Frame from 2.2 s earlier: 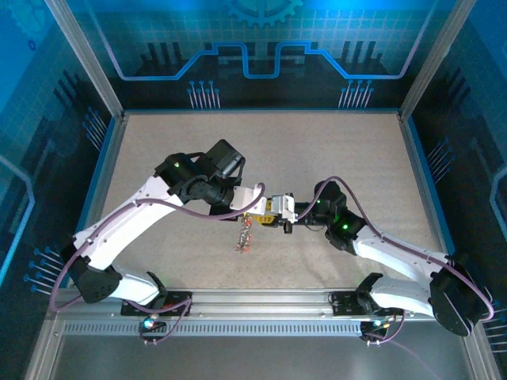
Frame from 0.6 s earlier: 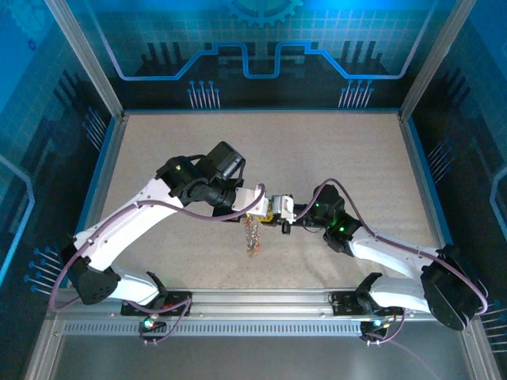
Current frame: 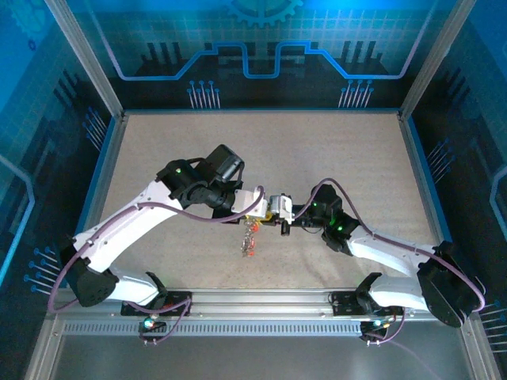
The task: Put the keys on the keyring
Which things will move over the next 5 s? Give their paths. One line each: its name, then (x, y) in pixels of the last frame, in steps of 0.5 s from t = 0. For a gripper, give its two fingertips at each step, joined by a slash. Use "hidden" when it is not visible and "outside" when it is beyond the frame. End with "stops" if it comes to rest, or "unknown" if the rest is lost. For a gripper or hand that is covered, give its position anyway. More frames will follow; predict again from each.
robot's left gripper: (248, 213)/(248, 214) (243, 201)/(243, 209) (246, 197)/(246, 206) (249, 204)/(249, 212) (248, 209)/(248, 210) (243, 208)/(243, 209) (244, 209)/(243, 210) (244, 205)/(244, 209) (246, 205)/(246, 208) (243, 207)/(243, 208) (241, 205)/(241, 206)
robot's right gripper: (253, 214)/(253, 213) (252, 208)/(252, 208) (252, 207)/(252, 207) (252, 208)/(252, 208) (252, 210)/(253, 208) (251, 210)/(251, 203) (247, 210)/(247, 208) (247, 208)/(247, 208) (250, 208)/(250, 208) (250, 210)/(251, 201) (247, 210)/(248, 202)

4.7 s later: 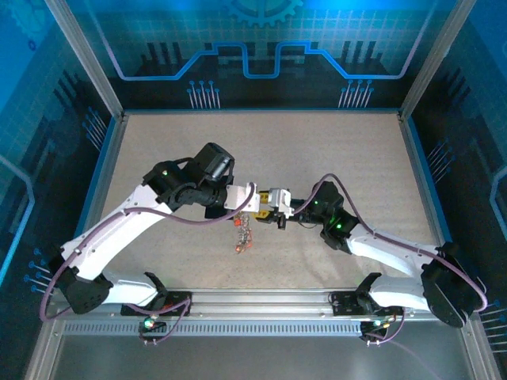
large metal keyring with tagged keys: (244, 223) (247, 224) (246, 222) (247, 221) (246, 221) (243, 223) (242, 224) (245, 224) (250, 219) stops
key with yellow tag: hidden (249, 214) (249, 213) (251, 211) (252, 210) (252, 211) (251, 213) (250, 212) (250, 206) stops
robot's left gripper: (241, 206)/(241, 206) (241, 206)/(241, 206) (241, 206)/(241, 208) (234, 203)/(235, 216) (241, 199)/(242, 204) (237, 197)/(238, 205) (239, 204)/(238, 212) (241, 209)/(241, 210) (242, 204)/(242, 204) (241, 194)/(243, 210) (237, 198)/(238, 204)
robot's right gripper: (249, 209)/(250, 201) (246, 209)/(247, 203) (245, 207)/(245, 207) (249, 205)/(249, 205) (250, 203)/(250, 203) (248, 206)/(248, 206) (248, 209)/(248, 209) (247, 208)/(247, 208) (247, 198)/(247, 198) stops

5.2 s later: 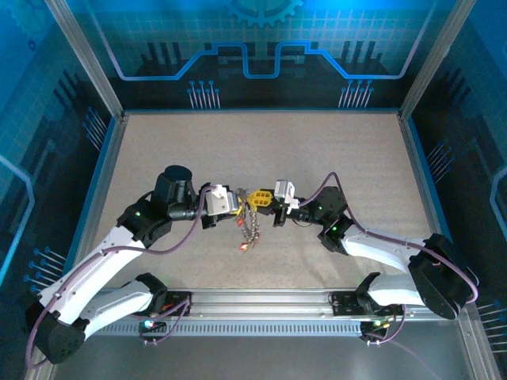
large metal keyring with tagged keys: (249, 218) (254, 216) (250, 221) (243, 220) (234, 217) (236, 224) (241, 227) (240, 226) (241, 225) (246, 224) (242, 224)
key with yellow tag: (251, 203) (252, 206) (252, 208) hidden hidden hidden (240, 213) (241, 214) (243, 215) stops
robot's left gripper: (240, 201)/(241, 207) (244, 201)/(245, 207) (244, 200)/(245, 208) (246, 202)/(246, 207) (236, 202)/(236, 202) (231, 209)/(231, 209) (234, 207)/(234, 208) (236, 209)/(235, 209) (233, 208)/(233, 212) (236, 200)/(239, 213) (240, 207)/(240, 208)
robot's right gripper: (249, 198)/(249, 198) (249, 201)/(249, 200) (249, 203)/(249, 203) (249, 203)/(249, 203) (253, 206)/(254, 198) (246, 215)/(247, 207) (240, 212)/(241, 204) (240, 211)/(240, 207) (240, 211)/(240, 210) (242, 208)/(242, 208) (243, 206)/(243, 206)

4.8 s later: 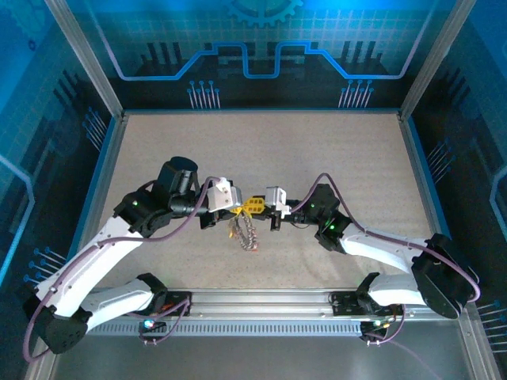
large metal keyring with tagged keys: (245, 223) (237, 225) (234, 225) (238, 225) (239, 226) (245, 222) (250, 223) (250, 226) (247, 228) (245, 227) (244, 225)
robot's left gripper: (240, 205)/(241, 209) (238, 207)/(238, 208) (236, 207)/(236, 208) (238, 205)/(238, 206) (239, 206)/(239, 207) (233, 203)/(234, 213) (242, 206)/(245, 223) (246, 210)/(248, 216) (247, 212)/(247, 212) (241, 209)/(241, 210) (236, 209)/(236, 210)

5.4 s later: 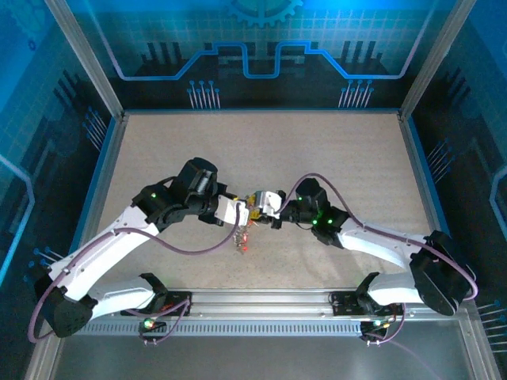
large metal keyring with tagged keys: (244, 222) (249, 213) (280, 206) (307, 210) (314, 210) (301, 205) (292, 203) stops
key with yellow tag: (250, 219) hidden hidden hidden hidden (317, 187) (313, 184) stops
robot's left gripper: (237, 204)/(237, 204) (245, 188)/(245, 188) (277, 171)/(277, 172) (316, 178)/(316, 179) (303, 183)/(303, 183) (271, 186)/(271, 187) (258, 185)/(258, 189) (237, 181)/(239, 194) (176, 169)/(203, 178) (163, 180)/(191, 181) (165, 176)/(192, 176)
robot's right gripper: (246, 211)/(248, 202) (262, 213)/(273, 182) (306, 183)/(333, 167) (351, 181)/(382, 183) (351, 184)/(381, 186) (348, 185)/(378, 186) (347, 185)/(376, 187) (336, 192)/(365, 190) (326, 194)/(353, 188) (325, 178)/(351, 172) (325, 179)/(351, 174)

